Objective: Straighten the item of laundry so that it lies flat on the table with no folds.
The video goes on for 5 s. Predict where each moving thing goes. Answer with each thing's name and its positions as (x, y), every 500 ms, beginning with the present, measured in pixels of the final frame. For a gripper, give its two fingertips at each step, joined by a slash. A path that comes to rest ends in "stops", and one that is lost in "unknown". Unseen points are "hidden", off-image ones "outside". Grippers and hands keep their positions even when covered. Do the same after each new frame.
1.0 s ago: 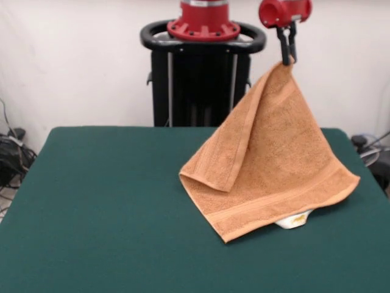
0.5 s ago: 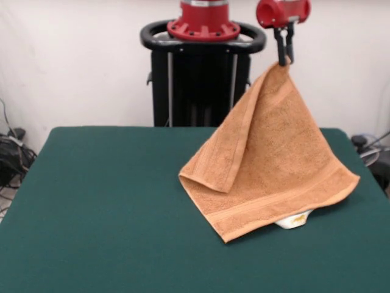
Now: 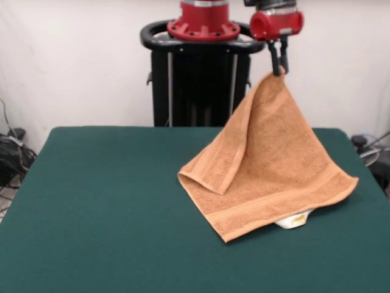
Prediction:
orange towel: (266, 165) (264, 167) (260, 162) (259, 163) (258, 164) stops
white bottle with gold logo: (292, 212) (292, 212) (293, 203) (293, 201) stops
gripper: (286, 70)/(286, 70) (277, 78)/(277, 78) (271, 82)/(271, 82) (269, 88)/(269, 88) (265, 97)/(265, 97) (263, 105)/(263, 105) (264, 111)/(264, 111) (264, 112)/(264, 112) (265, 114)/(265, 114) (271, 111)/(260, 116) (271, 111)/(260, 117)

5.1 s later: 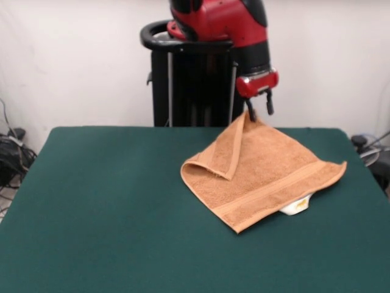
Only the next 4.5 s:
gripper: (271, 111)/(259, 116) (264, 99)/(252, 104) (262, 96)/(250, 101) (265, 96)/(254, 101) (264, 94)/(252, 97) (255, 94)/(243, 97) (243, 98)/(230, 101) (238, 104)/(225, 106) (238, 106)/(225, 108) (240, 116)/(227, 118)

